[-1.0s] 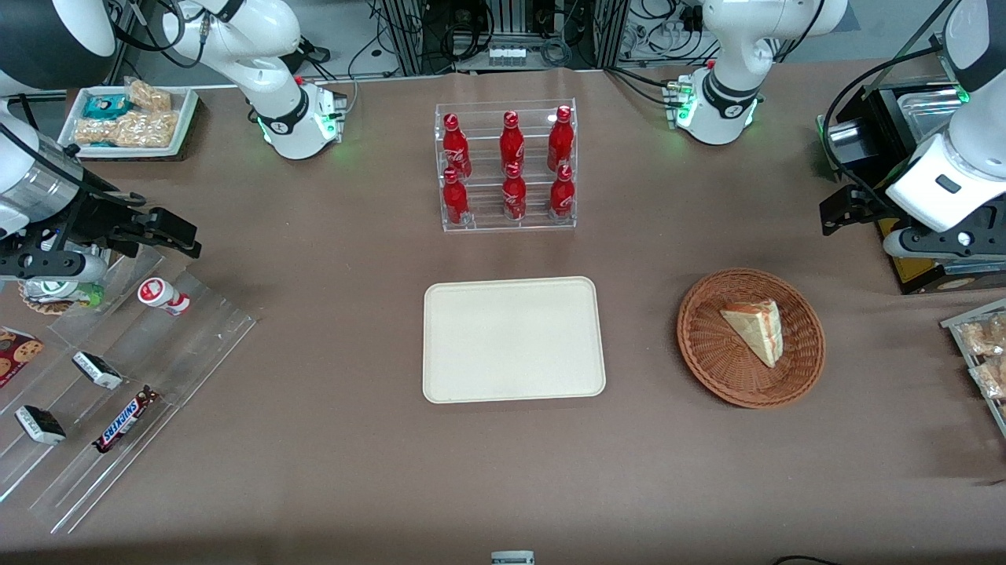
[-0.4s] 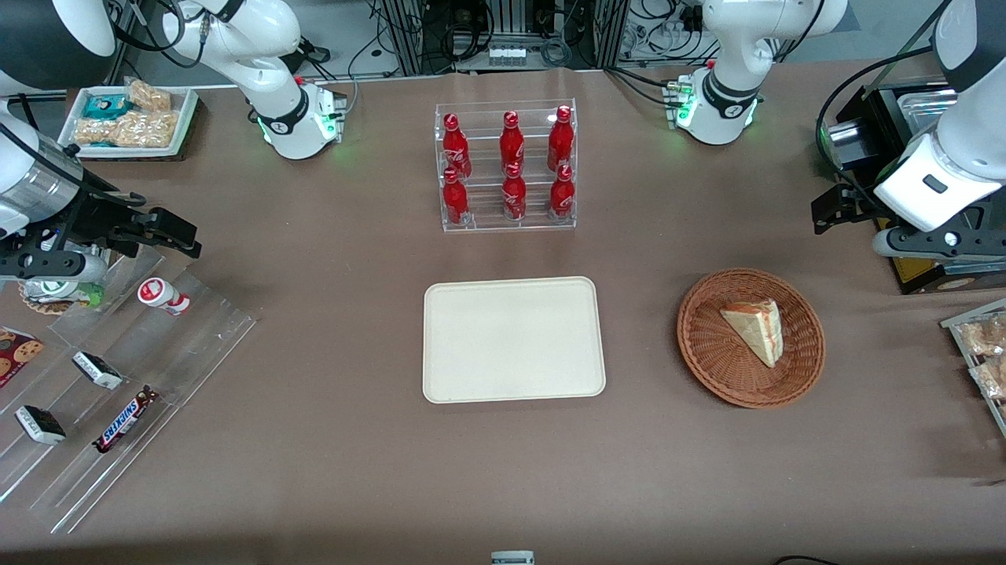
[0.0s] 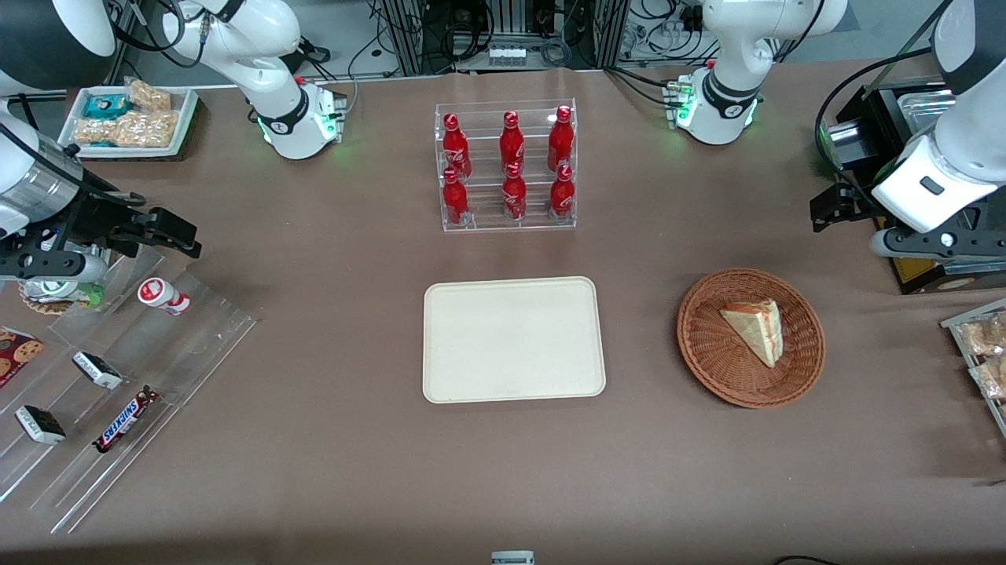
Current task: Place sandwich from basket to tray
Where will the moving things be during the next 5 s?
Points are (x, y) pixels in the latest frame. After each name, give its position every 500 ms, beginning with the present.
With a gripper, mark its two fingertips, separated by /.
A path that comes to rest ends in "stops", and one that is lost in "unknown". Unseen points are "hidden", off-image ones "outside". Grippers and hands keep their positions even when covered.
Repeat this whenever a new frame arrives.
triangular sandwich: (756, 330) (756, 330) (756, 330) (756, 330) (756, 330) (721, 333) (613, 344) (528, 342) (513, 336) stops
gripper: (817, 226)/(883, 229) (797, 245)/(856, 247) (753, 288)/(801, 286) (752, 319)/(784, 295) (752, 325)/(767, 307) (733, 325)/(741, 318) (608, 327)/(614, 325) (522, 320)/(529, 319) (506, 318)/(526, 315) (530, 304)/(579, 292) (617, 277)/(669, 258)

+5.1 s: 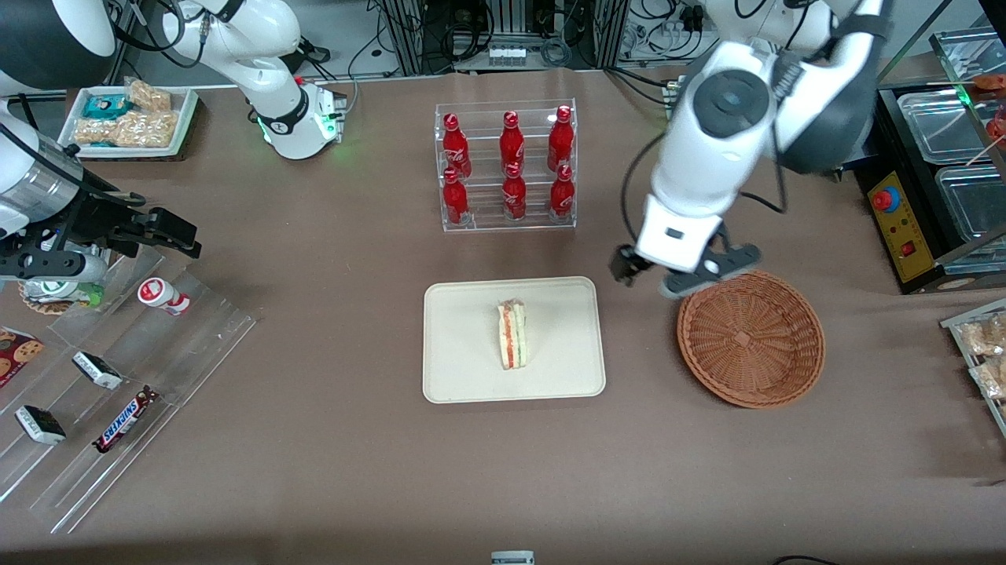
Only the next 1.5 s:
gripper: (630, 282)/(681, 263) (765, 292)/(820, 276) (845, 239)/(909, 236) (851, 232)/(917, 236)

